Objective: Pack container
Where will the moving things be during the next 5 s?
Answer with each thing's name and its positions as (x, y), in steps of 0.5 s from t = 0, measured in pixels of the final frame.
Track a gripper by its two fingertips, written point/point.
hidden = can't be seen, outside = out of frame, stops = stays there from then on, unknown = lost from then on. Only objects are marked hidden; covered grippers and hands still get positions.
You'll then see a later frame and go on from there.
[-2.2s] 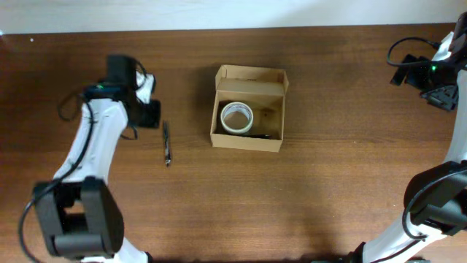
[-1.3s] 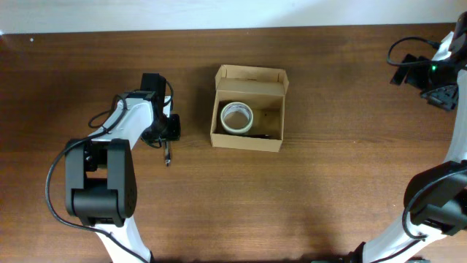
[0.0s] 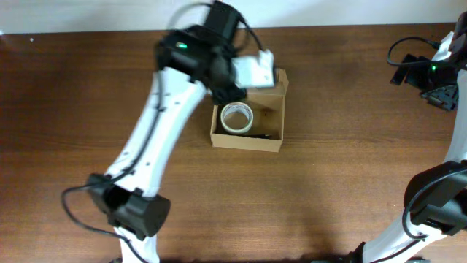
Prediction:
robot's left gripper: (242, 87)/(242, 87) (253, 128)/(253, 129) (255, 130)/(254, 136) (237, 97)/(239, 108) (71, 38)/(87, 39) (160, 71)/(160, 71) (205, 95)/(205, 95) (226, 89)/(226, 89) (228, 67)/(228, 67) (226, 49)/(226, 49) (213, 76)/(213, 76)
robot's right gripper: (393, 82)/(427, 100) (393, 82)/(427, 100) (393, 82)/(427, 100) (393, 82)/(427, 100) (394, 67)/(426, 86) (338, 78)/(338, 78) (300, 95)/(300, 95) (280, 99)/(280, 99) (279, 81)/(279, 81) (281, 67)/(281, 67) (267, 94)/(267, 94)

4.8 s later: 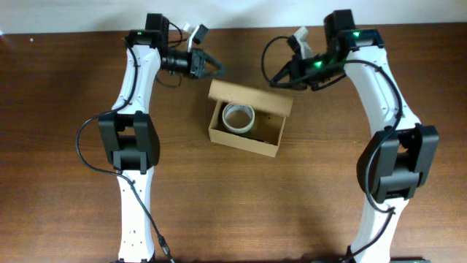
robot's left gripper: (224, 70)/(224, 70) (195, 68)/(195, 68) (220, 110)/(220, 110) (219, 121)/(219, 121) (120, 49)/(128, 50) (80, 47)/(134, 56) stops
robot's right gripper: (271, 86)/(271, 86) (276, 104)/(276, 104) (279, 134)/(279, 134) (280, 138)/(281, 138) (333, 81)/(333, 81) (344, 95)/(400, 85) (341, 94)/(397, 83) (397, 105)/(457, 109) (351, 170)/(393, 173) (340, 180)/(378, 184) (336, 184)/(372, 188)

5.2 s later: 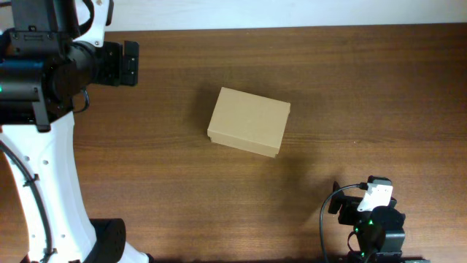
robot's left gripper: (80, 48)/(134, 57) (64, 43)/(124, 52) (85, 112)/(138, 113) (101, 154)/(147, 152) (108, 161)/(151, 159) stops

